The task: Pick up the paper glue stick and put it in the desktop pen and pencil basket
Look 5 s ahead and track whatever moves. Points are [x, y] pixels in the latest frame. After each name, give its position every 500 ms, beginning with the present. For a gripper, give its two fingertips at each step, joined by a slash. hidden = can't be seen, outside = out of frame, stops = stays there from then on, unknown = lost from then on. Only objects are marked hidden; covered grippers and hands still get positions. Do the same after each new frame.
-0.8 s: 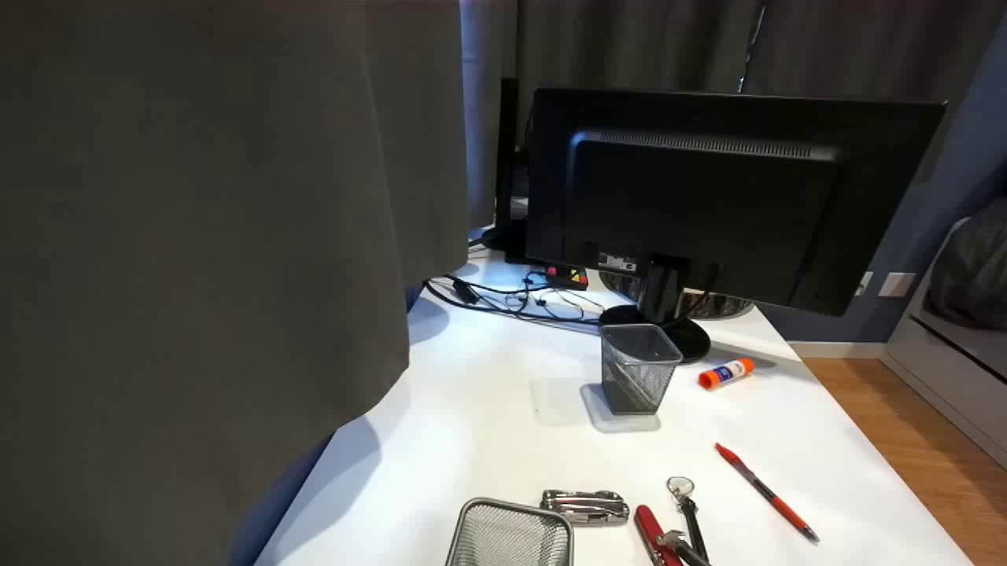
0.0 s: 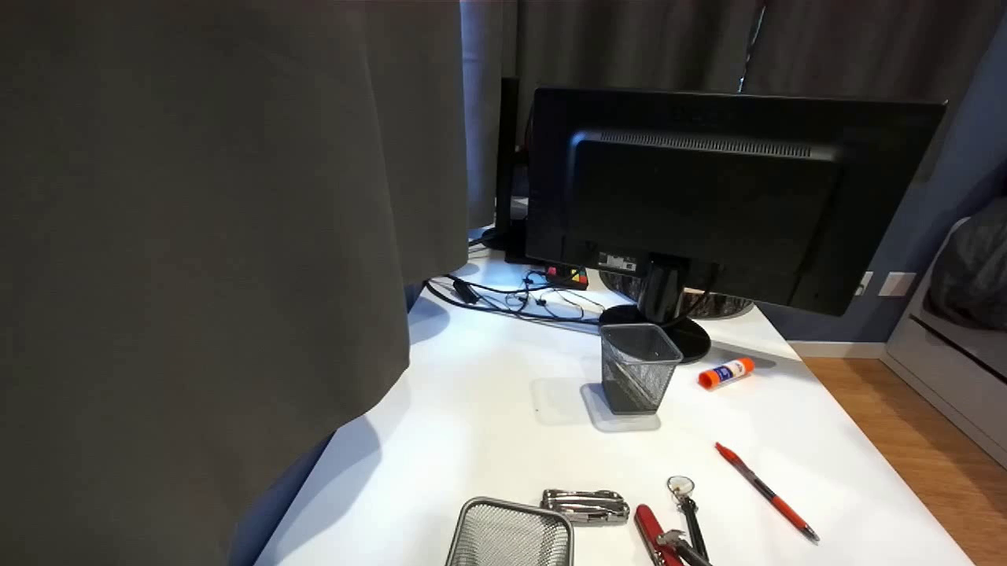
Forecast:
orange and white glue stick: [725, 373] [725, 373] [725, 373] [725, 373] [725, 373] [725, 373] [725, 373] [727, 373] [732, 375] [725, 342] [707, 290]
robot gripper: outside outside [913, 263]/[994, 299] [871, 270]/[956, 309] [777, 315]/[848, 353] [742, 310]/[799, 353] [723, 329]/[779, 367] [713, 350]/[764, 381] [729, 357]/[756, 375] [723, 327]/[740, 337] [697, 269]/[719, 276]

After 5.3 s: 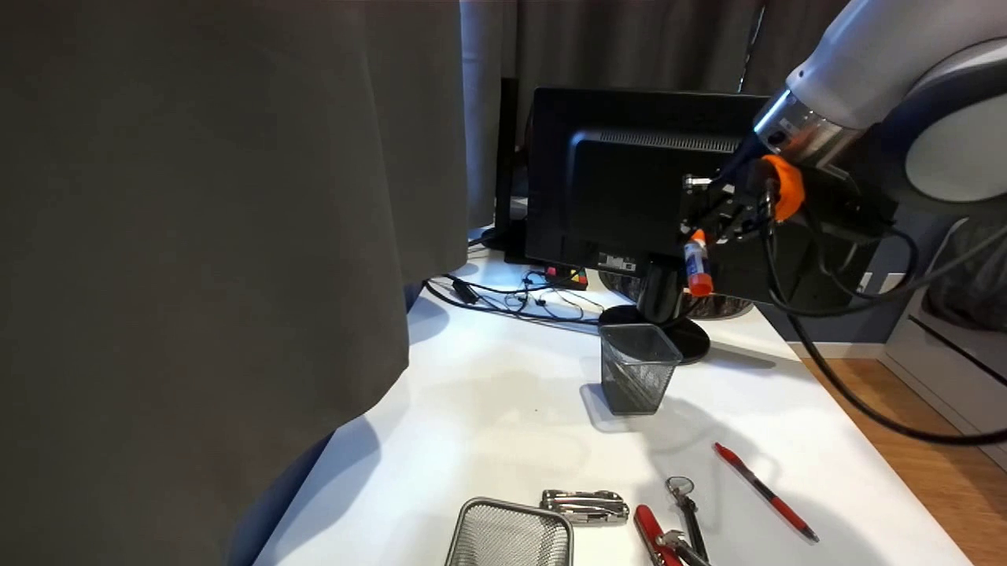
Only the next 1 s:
orange and white glue stick: [697, 263] [662, 300] [636, 363]
robot gripper: [683, 237]/[708, 244] [647, 272]/[675, 279] [610, 288]/[673, 319]

